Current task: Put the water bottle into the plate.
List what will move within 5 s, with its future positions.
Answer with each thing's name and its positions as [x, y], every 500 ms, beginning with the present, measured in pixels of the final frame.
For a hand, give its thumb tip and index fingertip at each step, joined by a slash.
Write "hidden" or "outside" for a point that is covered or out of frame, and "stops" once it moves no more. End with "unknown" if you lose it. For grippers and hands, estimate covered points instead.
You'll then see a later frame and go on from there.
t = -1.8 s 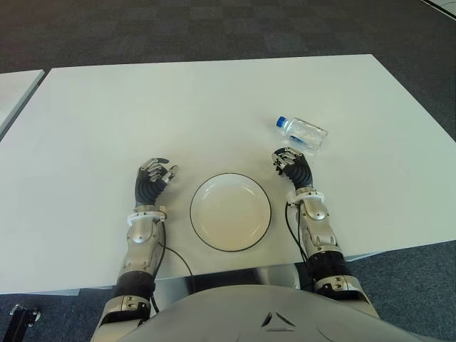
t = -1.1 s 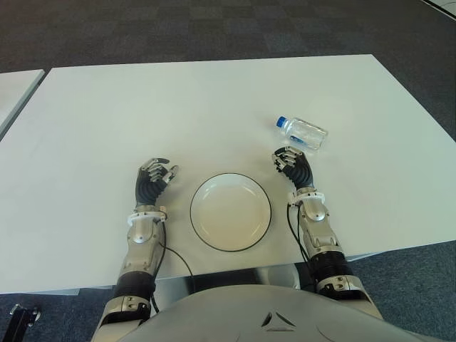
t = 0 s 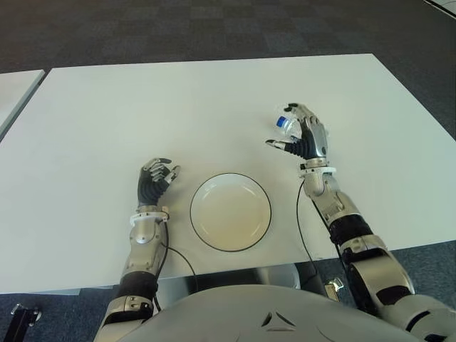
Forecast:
left robot hand: [179, 167]/[171, 161] [179, 166]/[170, 161] [181, 167]/[173, 160] [180, 162]/[172, 156] [178, 159]/[171, 152] [178, 158]/[170, 151] stops
right robot hand: [266, 142]/[285, 109] [269, 114]/[299, 71] [273, 97]/[299, 66] [277, 108]/[299, 89] [277, 123]/[298, 106] [278, 135]/[298, 118] [278, 145]/[297, 125] [279, 150]/[298, 126] [284, 150]/[303, 127] [288, 148]/[307, 128] [287, 142]/[307, 127]

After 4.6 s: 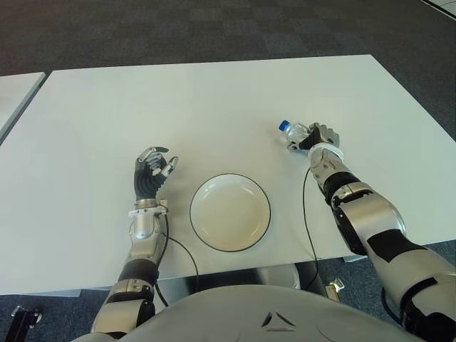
clear water bottle with blue cap: [301, 138] [302, 134] [303, 131] [301, 123] [294, 111] [288, 105] [271, 119] [256, 144] [246, 169] [237, 182] [232, 192]
right robot hand: [288, 148]/[308, 128] [287, 141]/[306, 127] [287, 134]/[305, 125] [285, 125]/[303, 119] [280, 112]/[299, 107] [276, 114]/[295, 97] [261, 143]/[271, 103] [253, 173]/[248, 124] [250, 196]/[237, 151] [243, 207]/[230, 167] [236, 214]/[226, 175]

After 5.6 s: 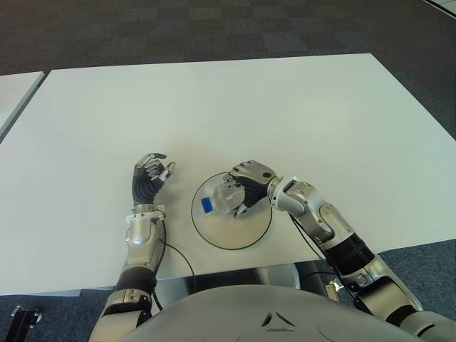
clear water bottle with blue cap: [232, 196] [232, 198] [229, 201] [230, 210] [233, 212] [230, 204] [230, 204] [234, 208] [239, 213] stops
right robot hand: [235, 217]/[224, 179] [237, 221]/[215, 179] [233, 226]/[207, 180] [228, 226]/[203, 175] [227, 220]/[202, 167] [229, 218]/[202, 162] [232, 213]/[205, 155] [245, 190]/[228, 135] [269, 149]/[271, 113] [291, 136]/[290, 118] [295, 139]/[293, 127]

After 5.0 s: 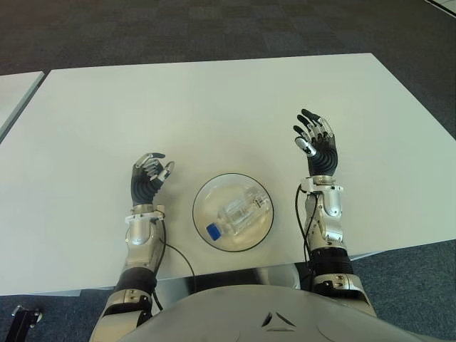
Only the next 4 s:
right robot hand: [296, 140]/[294, 128] [291, 147]/[290, 142] [285, 148]/[288, 136] [281, 149]/[283, 140] [277, 151]/[279, 145] [275, 153]/[276, 149] stops

